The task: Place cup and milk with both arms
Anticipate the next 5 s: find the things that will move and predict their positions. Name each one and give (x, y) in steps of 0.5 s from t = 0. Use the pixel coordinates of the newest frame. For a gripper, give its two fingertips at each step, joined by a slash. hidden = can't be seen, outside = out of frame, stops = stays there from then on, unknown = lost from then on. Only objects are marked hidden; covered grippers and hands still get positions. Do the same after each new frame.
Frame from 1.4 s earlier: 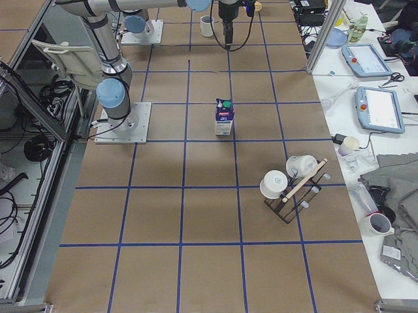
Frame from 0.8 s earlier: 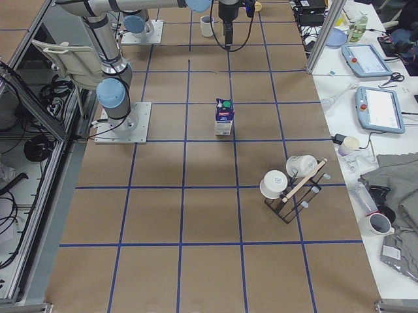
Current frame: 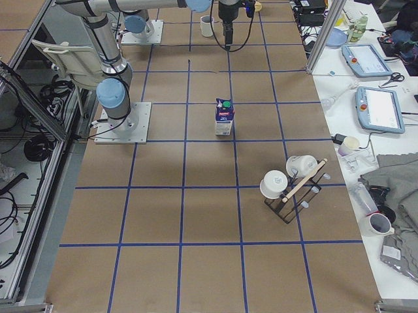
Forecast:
blue and white milk carton: (224, 117) (224, 117) (224, 117) (224, 117) (224, 117) (224, 117) (224, 117) (224, 117) (225, 116) (223, 102) (221, 85)
white cup: (207, 26) (207, 26) (207, 26) (207, 26) (207, 26) (210, 30) (213, 36) hidden hidden hidden hidden
left gripper: outside outside outside outside (207, 22)/(207, 18) (210, 26)/(210, 23) (214, 32)/(214, 30) (215, 38)/(215, 37) (214, 46)/(214, 44) outside outside
right gripper: (228, 50)/(228, 44) (228, 50)/(228, 44) (230, 56)/(230, 49) (236, 75)/(235, 68) (242, 94)/(241, 86) (239, 104)/(237, 96) (232, 113)/(231, 103) (228, 114)/(227, 106) (227, 110)/(226, 105) (224, 94)/(224, 90) (222, 77)/(221, 73)

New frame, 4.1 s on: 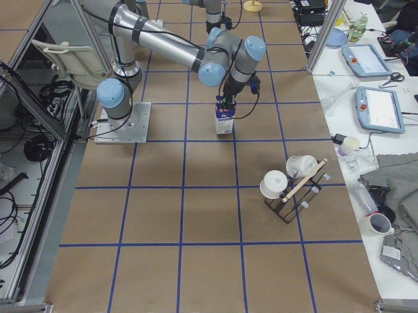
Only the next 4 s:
blue and white milk carton: (225, 116) (223, 99) (220, 83) (218, 66) stops
right gripper: (227, 109)/(226, 104) (224, 92)/(223, 87) (221, 75)/(221, 71) (218, 58)/(218, 54) (221, 53)/(221, 49) (225, 50)/(225, 45) (229, 47)/(228, 41) (231, 41)/(231, 35) (233, 44)/(232, 38)

